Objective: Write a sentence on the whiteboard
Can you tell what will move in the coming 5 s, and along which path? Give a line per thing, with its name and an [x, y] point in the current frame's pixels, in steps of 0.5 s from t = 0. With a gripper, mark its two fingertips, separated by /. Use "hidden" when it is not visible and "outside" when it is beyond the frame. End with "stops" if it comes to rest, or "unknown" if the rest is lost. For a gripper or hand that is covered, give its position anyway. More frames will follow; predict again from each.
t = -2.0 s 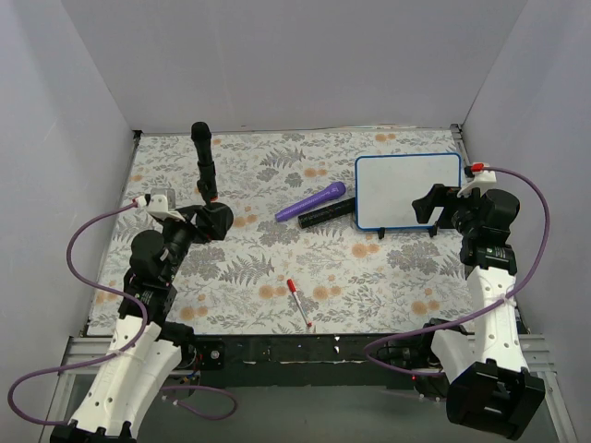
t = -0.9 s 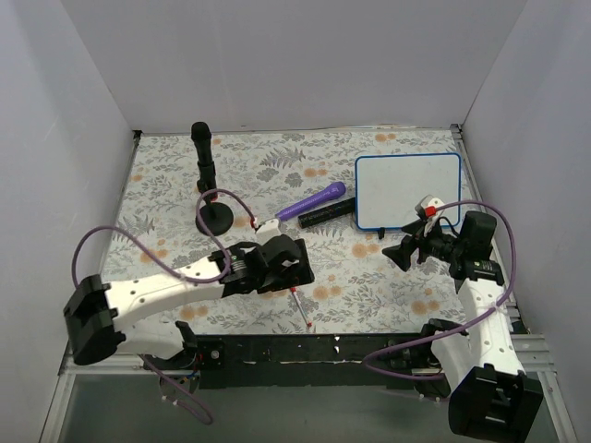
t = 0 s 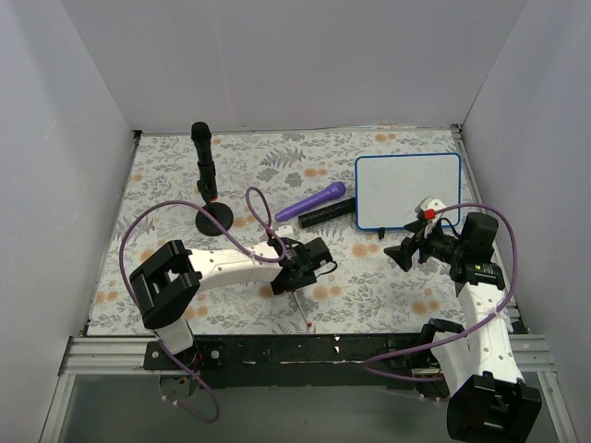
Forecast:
white marker pen: [300, 305] [300, 305] [303, 302] [318, 287] [356, 265] [360, 260] [365, 257] [366, 266] [366, 276] stops
red marker cap: hidden [291, 285] [295, 282] [309, 266] hidden hidden hidden hidden [344, 270] [345, 268] hidden
robot's left gripper: [283, 287]/[303, 280] [284, 283]/[299, 277] [290, 282]/[296, 279] [305, 263]/[309, 261] [344, 235]/[348, 234] [346, 234]/[350, 232] [342, 233]/[352, 228] [293, 234]/[321, 239] [326, 266]/[334, 294] [343, 269]/[351, 280] [346, 264]/[353, 265]
robot's right gripper: [385, 248]/[404, 226] [385, 248]/[405, 226] [385, 248]/[405, 226] [374, 257]/[387, 234] [357, 261]/[366, 246] [355, 257]/[362, 250] [357, 258]/[357, 258] [363, 261]/[363, 261] [359, 280]/[359, 280] [360, 277]/[360, 277] [360, 274]/[360, 274]

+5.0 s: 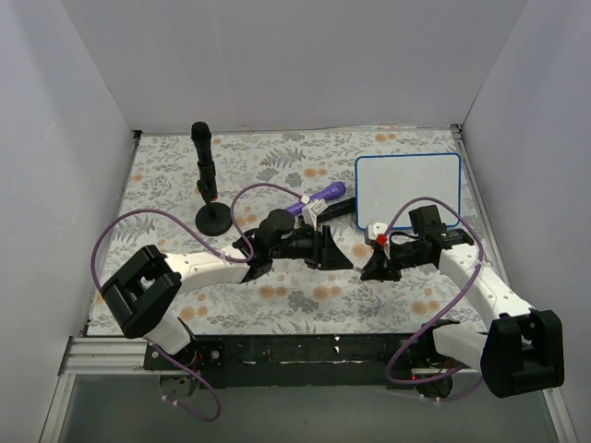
white marker pen: [368, 274] [368, 273] [359, 275] [356, 269] [358, 266] [357, 267] [355, 268] [355, 267] [356, 267] [368, 251] [371, 245]
red marker cap: hidden hidden [338, 270] [338, 266] [339, 263] [339, 264] [337, 268] [337, 266] [307, 265] hidden hidden
robot's left gripper: [346, 264]/[353, 266] [349, 263]/[352, 264] [339, 271]/[340, 271] [339, 261]/[341, 261] [340, 260]/[341, 261] [340, 261]/[341, 261] [338, 264]/[340, 265] [340, 263]/[341, 263] [312, 262]/[313, 263] [274, 280]/[276, 279] [254, 274]/[273, 266]
robot's right gripper: [360, 274]/[360, 274] [360, 274]/[360, 274] [357, 286]/[355, 271] [352, 283]/[350, 273] [350, 277]/[349, 271] [350, 276]/[349, 270] [351, 277]/[349, 268] [350, 274]/[349, 270] [355, 271]/[355, 269] [366, 256]/[367, 254] [369, 249]/[370, 248]

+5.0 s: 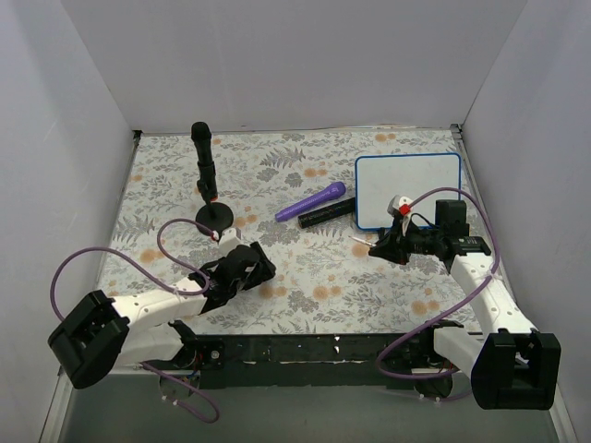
white marker pen: [371, 245] [390, 235] [394, 233] [392, 233] [392, 234] [390, 234] [391, 234] [391, 235] [391, 241] [388, 248] [384, 254]
blue-framed whiteboard: [407, 191] [407, 191] [407, 191] [408, 191] [409, 190] [404, 180] [386, 178] [361, 194] [334, 225] [325, 242] [323, 251]
robot's left gripper: [253, 274]/[273, 266] [300, 222]/[327, 223] [339, 178]/[354, 176] [362, 184]/[367, 182] [372, 183]/[373, 183] [370, 170]/[371, 170] [355, 163]/[356, 163] [317, 202]/[318, 203] [292, 234]/[293, 235] [284, 251]/[285, 252] [283, 258]/[283, 259]
robot's right gripper: [369, 249]/[370, 248] [388, 238]/[389, 237] [392, 237]/[393, 236] [391, 238]/[392, 237] [391, 238]/[392, 237] [388, 240]/[389, 239] [386, 244]/[386, 243] [392, 239]/[392, 237] [391, 246]/[392, 244] [389, 253]/[390, 251] [386, 259]/[387, 257]

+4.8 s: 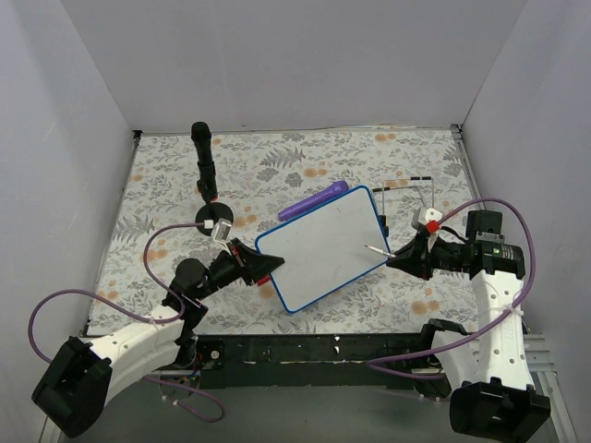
white marker pen: [387, 254] [379, 256] [367, 263] [358, 266] [354, 264] [355, 264] [355, 263] [354, 262] [353, 264] [351, 270] [349, 271]
blue-framed whiteboard: [323, 248] [324, 255] [326, 259] [327, 259] [331, 259] stops
robot's left gripper: [283, 257]/[284, 258] [285, 261]/[286, 261] [290, 263]/[291, 263] [291, 264]/[292, 265] [296, 264]/[297, 265] stops
robot's right gripper: [387, 259]/[387, 257] [384, 258]/[384, 256] [368, 268]/[368, 266] [360, 272]/[360, 270] [356, 269]/[356, 267] [357, 267]/[357, 265] [357, 266]/[357, 264] [356, 265]/[356, 264] [356, 268]/[356, 266] [353, 273]/[353, 271] [351, 274]/[351, 272]

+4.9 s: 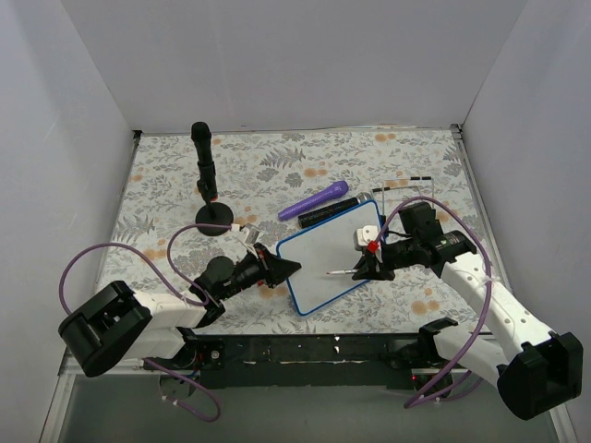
white marker pen: [349, 271] [349, 272] [349, 270] [347, 267] [345, 266] [337, 264] [335, 261] [333, 260] [333, 261] stops
robot's right gripper: [351, 275]/[351, 273] [351, 276]/[351, 274] [351, 274]/[351, 272] [352, 271]/[352, 269] [347, 269]/[347, 267] [341, 267]/[340, 265] [337, 261]/[337, 259] [336, 263]/[336, 260] [336, 264]/[336, 261] [336, 266]/[336, 264] [333, 268]/[333, 266]

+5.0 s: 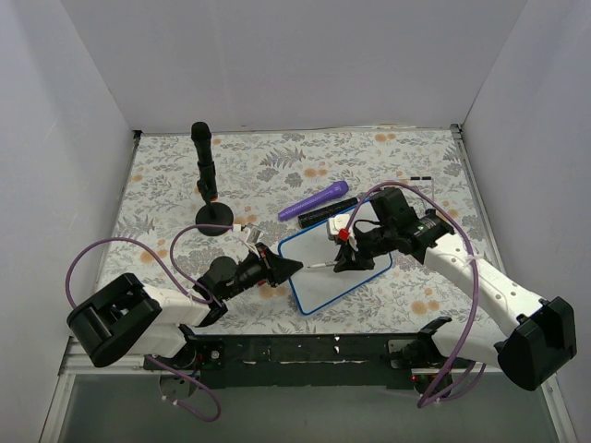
white marker pen: [330, 264] [329, 262] [330, 264] [330, 265] [330, 266] [328, 265] [327, 264] [324, 256] [322, 247] [322, 246] [326, 254]
robot's right gripper: [333, 267]/[332, 265] [332, 266]/[331, 264] [332, 267]/[332, 265] [333, 269]/[333, 267] [333, 268]/[332, 266] [332, 267]/[331, 265] [330, 267]/[330, 265] [327, 260]/[327, 258] [325, 251]/[325, 249] [325, 250]/[325, 248] [328, 256]/[328, 254]

